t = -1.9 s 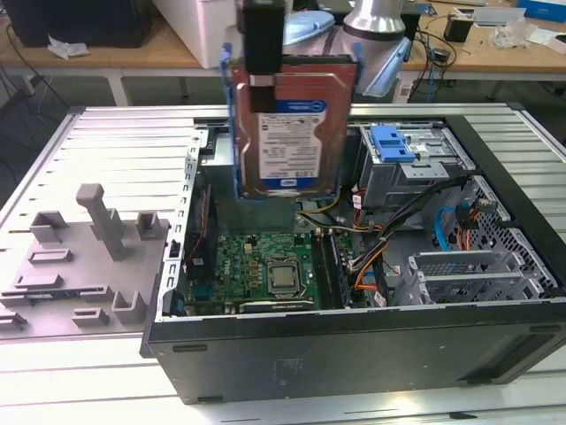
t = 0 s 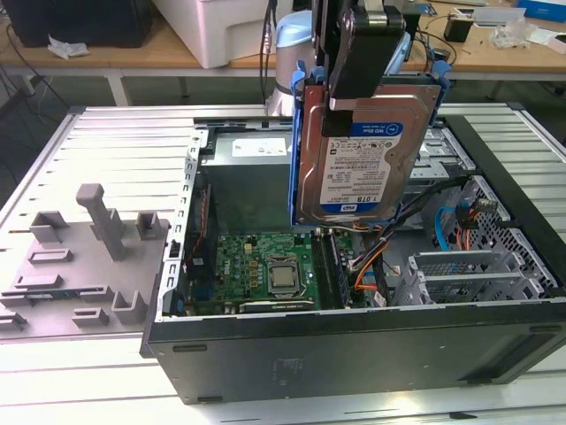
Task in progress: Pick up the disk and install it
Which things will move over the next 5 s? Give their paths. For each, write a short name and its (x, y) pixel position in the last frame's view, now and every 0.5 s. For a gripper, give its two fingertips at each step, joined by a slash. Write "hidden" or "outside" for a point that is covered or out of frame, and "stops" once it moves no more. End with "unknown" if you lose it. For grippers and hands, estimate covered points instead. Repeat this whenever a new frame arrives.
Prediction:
hard disk in blue caddy: (363, 151) (369, 151) (374, 151) (379, 151) (391, 152) (407, 155) (424, 158) (438, 161) (451, 163) (466, 165) (479, 166)
gripper: (330, 116)/(337, 134) (330, 116)/(337, 134) (333, 116)/(340, 134) (345, 115)/(353, 133) (357, 116)/(366, 134) (375, 117)/(385, 135) (393, 120)/(404, 139) (409, 124)/(421, 143) (421, 126)/(434, 145) (434, 127)/(447, 146) (451, 127)/(465, 146)

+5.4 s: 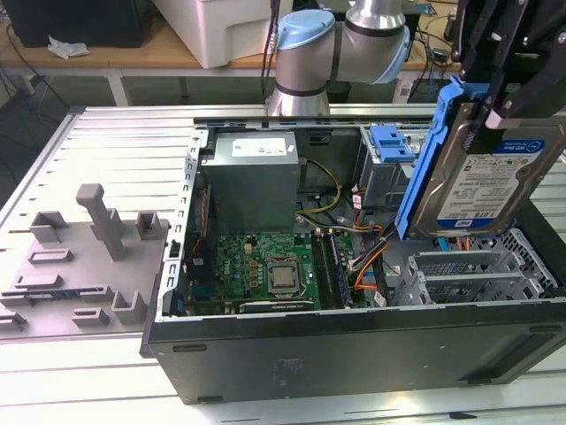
hard disk in blue caddy: (490, 166) (500, 166) (510, 166) (518, 167) (522, 169) (521, 172) (520, 175) (521, 178) (521, 179) stops
gripper: (463, 127)/(478, 147) (473, 127)/(489, 147) (486, 127)/(503, 146) (492, 128)/(509, 147) (495, 130)/(512, 150) (494, 134)/(511, 154) (494, 137)/(511, 157) (494, 139)/(511, 159) (495, 141)/(511, 161) stops

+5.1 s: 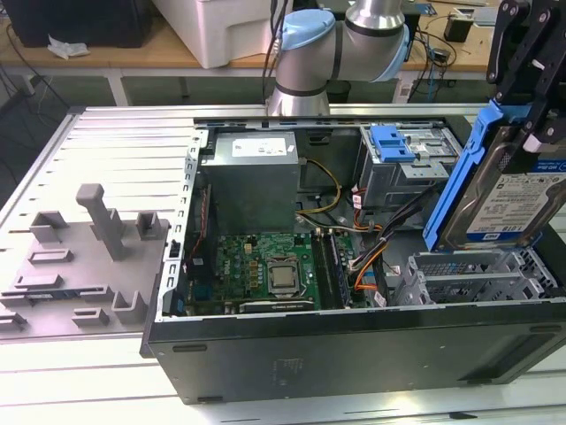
gripper: (494, 144)/(511, 165) (494, 145)/(511, 166) (494, 146)/(510, 166) (493, 146)/(509, 166) (492, 146)/(508, 166) (491, 147)/(507, 167) (490, 147)/(506, 167) (489, 148)/(505, 168) (489, 150)/(504, 170) stops

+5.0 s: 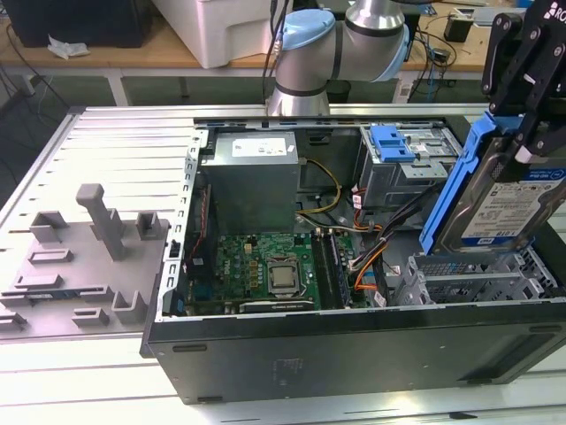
hard disk in blue caddy: (516, 189) (516, 192) (515, 194) (515, 195) (514, 197) (513, 198) (512, 200) (511, 202) stops
gripper: (489, 154)/(504, 174) (488, 155)/(504, 176) (488, 157)/(503, 178) (487, 159)/(503, 180) (488, 161)/(503, 182) (488, 162)/(503, 183) (487, 164)/(502, 185) (485, 167)/(500, 188) stops

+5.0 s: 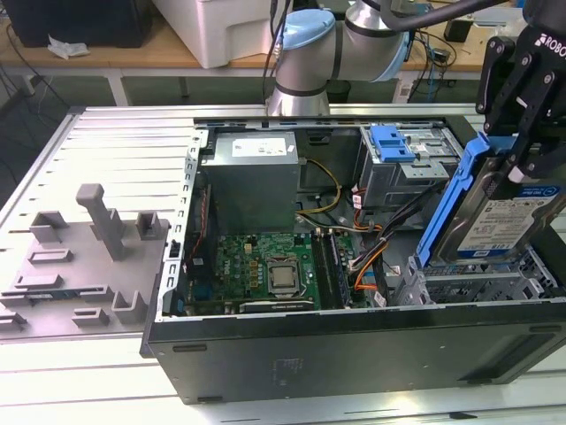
hard disk in blue caddy: (509, 205) (509, 206) (507, 208) (506, 210) (504, 211) (503, 213) (503, 214) (502, 215) (501, 217) (500, 218) (498, 221)
gripper: (484, 170)/(499, 191) (483, 171)/(498, 192) (482, 173)/(497, 193) (481, 175)/(495, 196) (480, 176)/(495, 197) (480, 178)/(494, 199) (479, 179)/(493, 200) (478, 181)/(492, 202) (477, 182)/(491, 203) (476, 184)/(490, 205) (474, 187)/(488, 208)

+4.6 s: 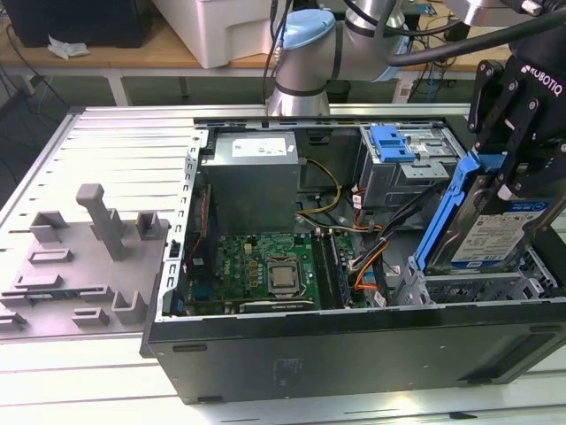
hard disk in blue caddy: (500, 219) (498, 221) (496, 224) (495, 225) (493, 227) (492, 228) (490, 231) (488, 233) (481, 242) (472, 257) (462, 271)
gripper: (476, 185)/(490, 206) (474, 188)/(488, 209) (473, 190)/(487, 210) (472, 191)/(485, 212) (471, 193)/(484, 214) (470, 195)/(483, 216) (469, 197)/(482, 218) stops

